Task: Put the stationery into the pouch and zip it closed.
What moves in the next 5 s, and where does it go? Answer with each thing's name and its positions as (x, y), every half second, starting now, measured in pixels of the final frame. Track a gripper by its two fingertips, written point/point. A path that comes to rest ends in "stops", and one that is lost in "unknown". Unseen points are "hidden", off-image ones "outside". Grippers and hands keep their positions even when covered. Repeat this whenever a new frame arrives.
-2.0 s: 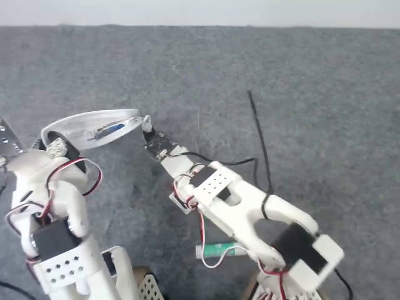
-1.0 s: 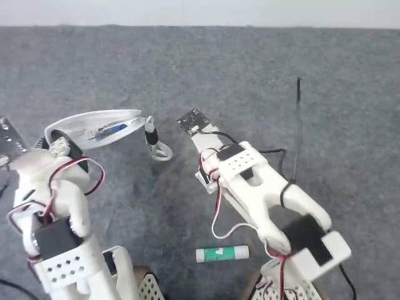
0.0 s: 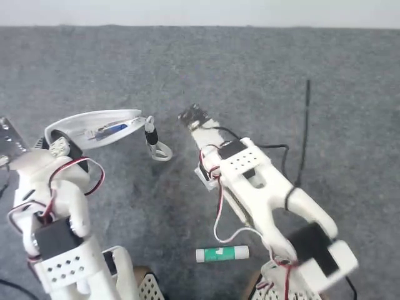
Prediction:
white mesh zipper pouch: (95, 130) (110, 129) (132, 137) (139, 138) (139, 137) (139, 137) (139, 137) (139, 137) (139, 136) (131, 135) (128, 135)
beige and white pen: (230, 199) (214, 175) (211, 157) (196, 159) (189, 144) (169, 141) (149, 138) (141, 136) (141, 136) (136, 135) (134, 134)
left gripper: (47, 134)/(54, 130) (62, 129)/(68, 126) (84, 131)/(96, 133) (93, 129)/(104, 133) (93, 128)/(102, 130) (93, 129)/(101, 131) (92, 129)/(101, 131) (92, 129)/(101, 131) (92, 129)/(101, 131) (82, 132)/(90, 131) (78, 134)/(86, 131)
right gripper: (212, 182)/(221, 176) (203, 154)/(213, 151) (202, 133)/(212, 131) (190, 141)/(204, 135) (188, 136)/(211, 131) (168, 137)/(185, 130) (147, 139)/(160, 129) (153, 143)/(169, 127) (176, 147)/(201, 126) (184, 162)/(207, 140) (194, 178)/(215, 155)

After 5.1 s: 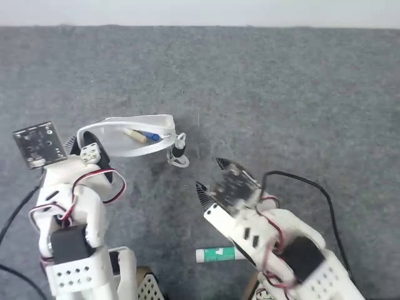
white mesh zipper pouch: (128, 135) (124, 135) (118, 135) (112, 134) (112, 134) (112, 134) (115, 134) (133, 132) (156, 133) (164, 134) (164, 134)
beige and white pen: (134, 134) (131, 135) (125, 135) (119, 135) (119, 135) (119, 135) (120, 135) (133, 132) (155, 134) (165, 136) (165, 136)
green and white glue stick: (223, 254) hidden hidden hidden hidden hidden (192, 210) (187, 201) (188, 178) (191, 158) (180, 139)
left gripper: (78, 134)/(86, 131) (74, 134)/(82, 131) (67, 135)/(76, 132) (62, 136)/(69, 133) (62, 136)/(69, 133) (62, 136)/(69, 133) (65, 134)/(73, 131) (86, 127)/(95, 127) (113, 124)/(121, 127) (122, 124)/(130, 128) (122, 124)/(130, 128)
right gripper: (196, 181)/(216, 157) (200, 220)/(217, 194) (206, 249)/(218, 222) (211, 260)/(220, 235) (213, 262)/(219, 243) (209, 249)/(215, 236) (188, 222)/(199, 211) (173, 200)/(188, 188) (174, 177)/(192, 164) (175, 157)/(190, 143) (166, 136)/(183, 125)

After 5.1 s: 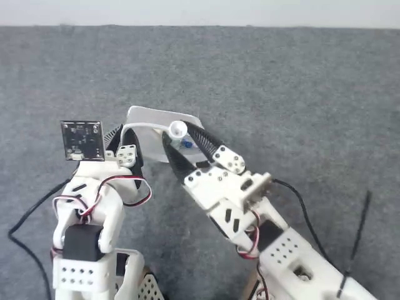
white mesh zipper pouch: (164, 134) (164, 135) (160, 135) (155, 135) (139, 135) (126, 134) (121, 134) stops
beige and white pen: (165, 136) (164, 135) (162, 135) (160, 136) (147, 135) (135, 135) (130, 135) stops
green and white glue stick: (177, 134) (169, 131) (149, 130) (139, 129) (124, 131) (112, 131) (106, 132) stops
left gripper: (122, 124)/(130, 128) (121, 124)/(129, 128) (117, 125)/(125, 128) (110, 125)/(118, 128) (90, 130)/(98, 129) (75, 134)/(84, 131) (70, 134)/(79, 132) stops
right gripper: (164, 131)/(182, 121) (157, 127)/(174, 118) (165, 130)/(183, 116) (174, 140)/(194, 125) (179, 148)/(200, 135) (179, 152)/(200, 139) (179, 156)/(198, 140) (173, 155)/(189, 142) (167, 153)/(179, 145) (162, 152)/(173, 148) (163, 151)/(173, 146)

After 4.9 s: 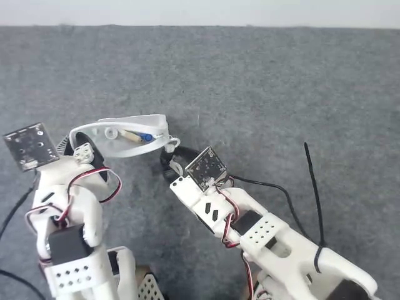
white mesh zipper pouch: (121, 135) (121, 134) (120, 133) (120, 134) (121, 134) (124, 135) (138, 136) (177, 132) (211, 146) (226, 137) (231, 144)
beige and white pen: (130, 136) (129, 134) (129, 134) (129, 134) (129, 135) (130, 138) (141, 143) hidden (228, 140) (233, 131) (234, 137)
green and white glue stick: (106, 132) (106, 132) (106, 131) (106, 132) (106, 132) (109, 126) hidden (184, 104) (222, 120) (234, 117) (235, 125)
left gripper: (70, 134)/(79, 132) (70, 134)/(79, 132) (70, 134)/(79, 132) (70, 134)/(79, 132) (70, 134)/(79, 132) (74, 134)/(90, 128) (102, 133)/(132, 131) (149, 134)/(180, 147) (135, 143)/(172, 155) (132, 150)/(170, 166) (159, 157)/(190, 183)
right gripper: (163, 151)/(173, 146) (162, 149)/(173, 146) (162, 144)/(173, 142) (160, 150)/(176, 139) (162, 150)/(176, 141) (163, 171)/(173, 162) (168, 193)/(177, 185) (171, 207)/(180, 197) (178, 199)/(189, 187) (198, 178)/(210, 167) (208, 185)/(221, 173)

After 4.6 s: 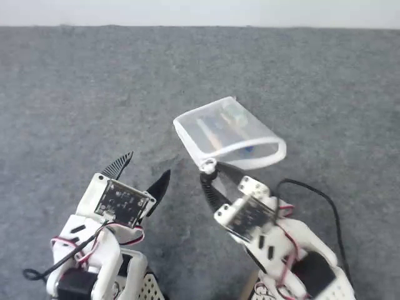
white mesh zipper pouch: (229, 134) (231, 146) (234, 158) (228, 151) (220, 139) (213, 134) (207, 129) stops
beige and white pen: (234, 128) (234, 139) (233, 151) (226, 146) (217, 137) hidden hidden hidden hidden hidden hidden
green and white glue stick: (235, 115) (234, 127) (234, 140) hidden hidden hidden hidden hidden hidden hidden hidden
left gripper: (133, 151)/(170, 169) (165, 158)/(196, 186) (197, 165)/(221, 203) (199, 163)/(217, 191) (194, 158)/(205, 171) (187, 156)/(197, 166) (179, 156)/(189, 163) (179, 155)/(190, 163) (179, 155)/(190, 163) (179, 155)/(191, 162) (185, 153)/(192, 161)
right gripper: (202, 173)/(215, 163) (209, 188)/(222, 176) (217, 203)/(230, 190) (216, 194)/(230, 181) (214, 180)/(228, 167) (224, 157)/(234, 149) (236, 131)/(242, 129) (210, 156)/(224, 141) (197, 161)/(215, 138) (201, 153)/(215, 133) (221, 133)/(235, 118)

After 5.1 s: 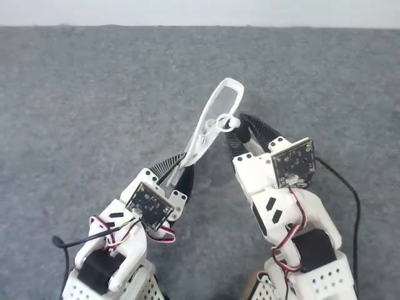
white mesh zipper pouch: (209, 128) (204, 128) (204, 128) (201, 127) (198, 127) (198, 128) (198, 128) (201, 128) (195, 128) (147, 124) (148, 134)
left gripper: (186, 152)/(193, 161) (182, 154)/(202, 163) (179, 144)/(205, 159) (176, 146)/(196, 156) (173, 148)/(187, 154) (175, 149)/(186, 155) (174, 149)/(185, 154) (174, 149)/(184, 155) (168, 147)/(178, 153) (139, 140)/(148, 147) (146, 148)/(156, 153)
right gripper: (226, 128)/(241, 114) (213, 140)/(226, 126) (204, 150)/(217, 136) (211, 143)/(223, 128) (219, 136)/(230, 121) (218, 122)/(232, 107) (234, 80)/(250, 68) (243, 76)/(257, 63) (236, 105)/(250, 96) (234, 133)/(255, 120) (235, 151)/(252, 138)

